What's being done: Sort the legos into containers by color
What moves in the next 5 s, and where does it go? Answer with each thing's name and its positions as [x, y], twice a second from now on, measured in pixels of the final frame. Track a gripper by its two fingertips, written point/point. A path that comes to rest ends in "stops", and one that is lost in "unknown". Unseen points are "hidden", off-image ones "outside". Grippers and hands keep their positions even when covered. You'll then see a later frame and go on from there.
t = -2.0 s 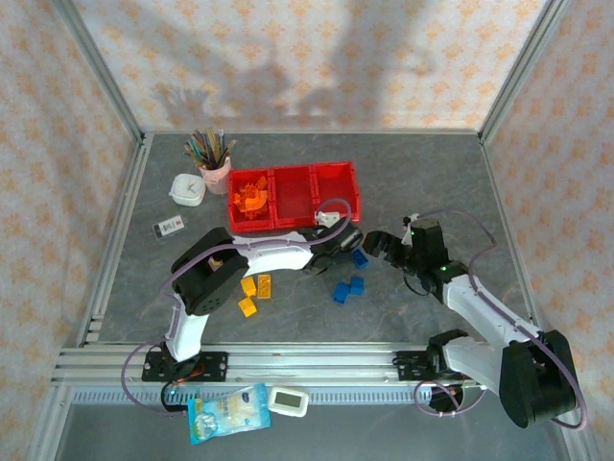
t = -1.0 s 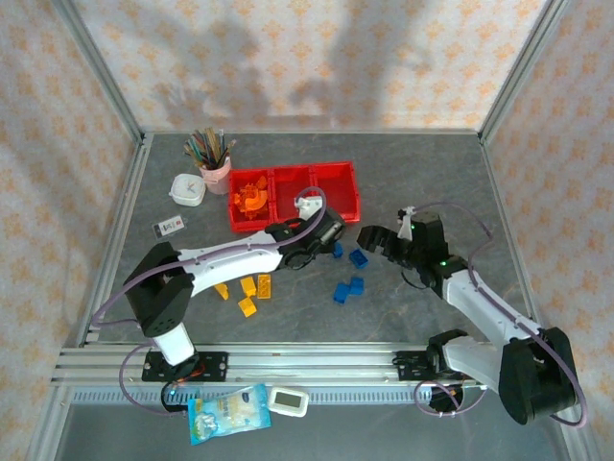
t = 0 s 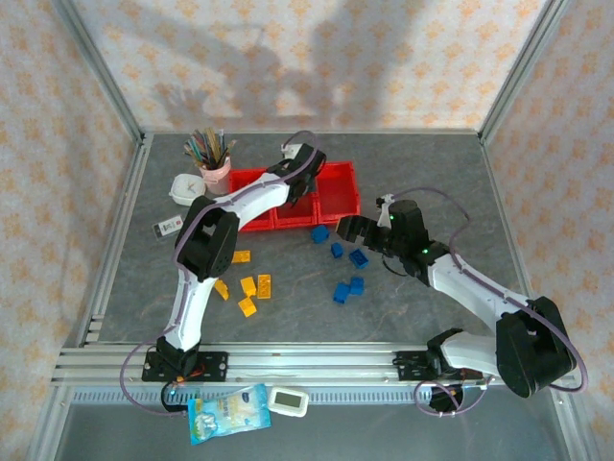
robot's left gripper: [290, 177]/[299, 175] [288, 176]/[302, 174] [293, 192]/[312, 189] [304, 230]/[329, 225] [308, 232]/[334, 226] [306, 229]/[329, 223] [297, 235]/[317, 230] [298, 229]/[312, 226] [305, 235]/[318, 233] [302, 198]/[315, 195] [293, 185]/[307, 182]
robot's right gripper: [340, 225]/[364, 233] [341, 223]/[365, 231] [347, 229]/[371, 238] [353, 230]/[377, 240] [356, 229]/[379, 239] [355, 229]/[379, 239] [355, 231]/[378, 241] [355, 231]/[378, 241] [353, 232]/[375, 242] [348, 225]/[369, 236] [347, 220]/[368, 231]

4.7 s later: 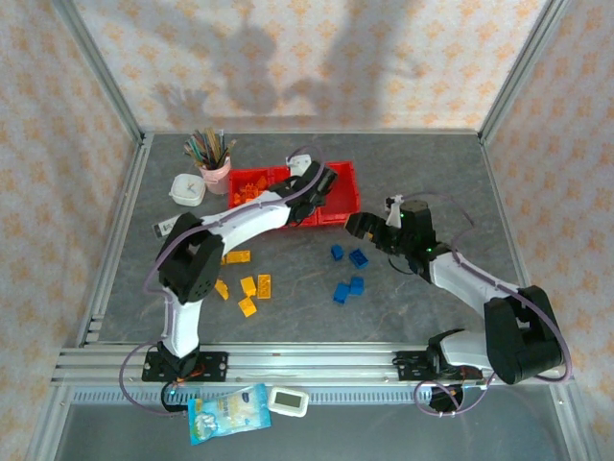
robot's left gripper: [296, 188]/[310, 185] [290, 184]/[308, 181] [285, 186]/[307, 182] [315, 229]/[338, 228] [325, 245]/[347, 241] [331, 246]/[347, 243] [335, 242]/[345, 240] [335, 241]/[343, 239] [311, 204]/[319, 202] [296, 190]/[304, 188] [293, 193]/[307, 190]
robot's right gripper: [348, 223]/[368, 233] [347, 220]/[368, 231] [350, 220]/[371, 231] [359, 235]/[382, 245] [363, 241]/[388, 252] [364, 241]/[388, 252] [365, 240]/[389, 252] [365, 239]/[389, 250] [350, 226]/[374, 234] [344, 223]/[368, 231] [345, 219]/[370, 227]

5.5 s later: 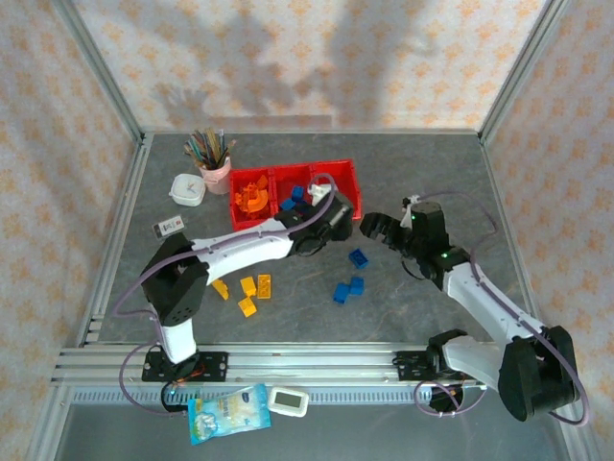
blue lego brick: [358, 258] [358, 258] [358, 258] [358, 258] hidden hidden hidden hidden hidden [296, 185] [296, 185]
robot's left gripper: [324, 219]/[344, 217] [340, 251]/[362, 249] [351, 250]/[372, 249] [353, 251]/[369, 250] [354, 251]/[364, 250] [323, 213]/[334, 211] [285, 179]/[294, 177] [283, 172]/[302, 168] [269, 175]/[297, 168] [277, 242]/[311, 242] [284, 250]/[317, 252]
robot's right gripper: [365, 222]/[390, 233] [386, 232]/[411, 247] [393, 235]/[417, 252] [393, 235]/[417, 252] [392, 236]/[415, 252] [375, 228]/[398, 242] [341, 216]/[365, 226] [336, 208]/[360, 218] [339, 221]/[367, 228] [350, 249]/[382, 259] [346, 271]/[376, 283]

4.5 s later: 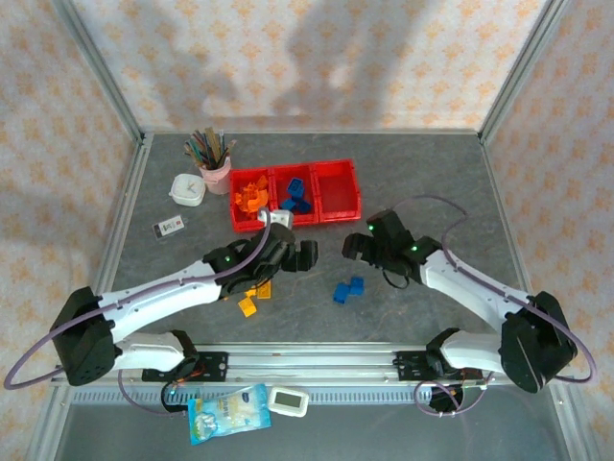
blue lego brick: [357, 285] [357, 285] [357, 285] hidden hidden hidden [285, 188] [285, 185] stops
robot's left gripper: [276, 241]/[311, 241] [285, 250]/[317, 252] [283, 253]/[315, 254] [282, 252]/[314, 254] [265, 234]/[298, 231] [227, 224]/[259, 212] [222, 222]/[253, 208] [226, 224]/[257, 210] [240, 238]/[270, 229] [262, 263]/[292, 261] [263, 263]/[293, 259]
robot's right gripper: [350, 248]/[381, 258] [346, 271]/[376, 283] [349, 276]/[367, 282] [354, 276]/[364, 278] [331, 226]/[341, 228] [287, 182]/[297, 183] [279, 168]/[290, 168] [279, 169]/[299, 169] [309, 216]/[336, 216] [326, 267]/[357, 271] [332, 284]/[356, 289]

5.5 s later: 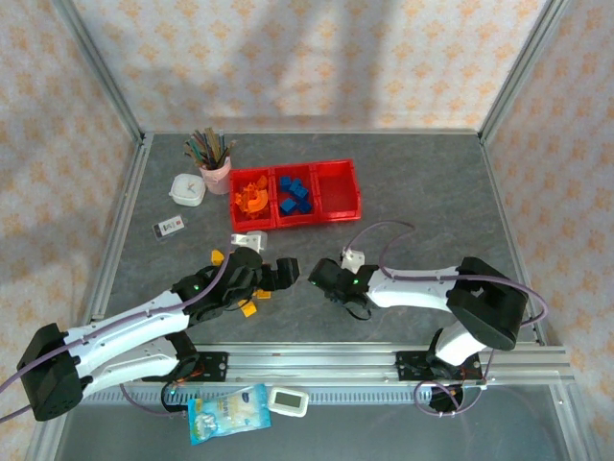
robot's left gripper: [264, 263]/[294, 259] [260, 261]/[290, 257] [240, 239]/[271, 230] [228, 235]/[259, 222] [225, 234]/[256, 220] [212, 244]/[241, 228] [201, 261]/[229, 243] [201, 265]/[228, 246] stops
robot's right gripper: [335, 285]/[347, 288] [334, 272]/[344, 274] [315, 209]/[326, 211] [289, 181]/[300, 181] [283, 179]/[301, 178] [275, 218]/[298, 214] [263, 254]/[288, 248] [261, 268]/[285, 263] [258, 276]/[279, 272] [258, 287]/[281, 281] [263, 285]/[284, 279]

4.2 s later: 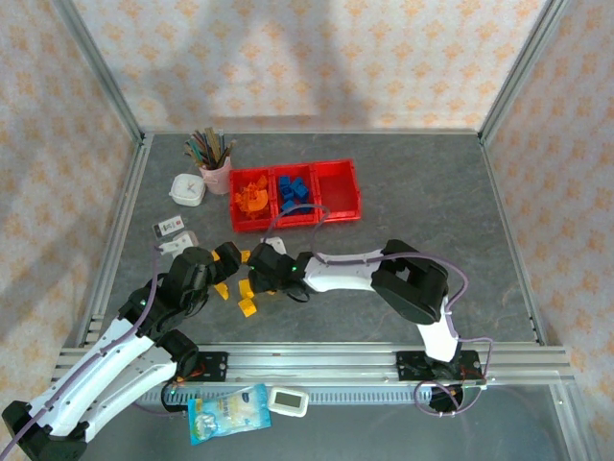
robot's left gripper: [201, 265]/[228, 246] [201, 266]/[229, 246] [201, 267]/[229, 248] [201, 267]/[229, 248] [203, 266]/[231, 247] [203, 266]/[231, 247] [203, 266]/[231, 247] [203, 266]/[231, 247] [218, 250]/[247, 233] [235, 237]/[264, 222] [233, 233]/[262, 218]
robot's right gripper: [257, 280]/[280, 274] [260, 287]/[282, 281] [266, 284]/[284, 278] [269, 275]/[281, 272] [273, 269]/[282, 267] [270, 271]/[287, 268] [260, 279]/[287, 271] [266, 277]/[284, 271] [305, 214]/[323, 214] [330, 167]/[349, 170] [325, 170]/[350, 172]

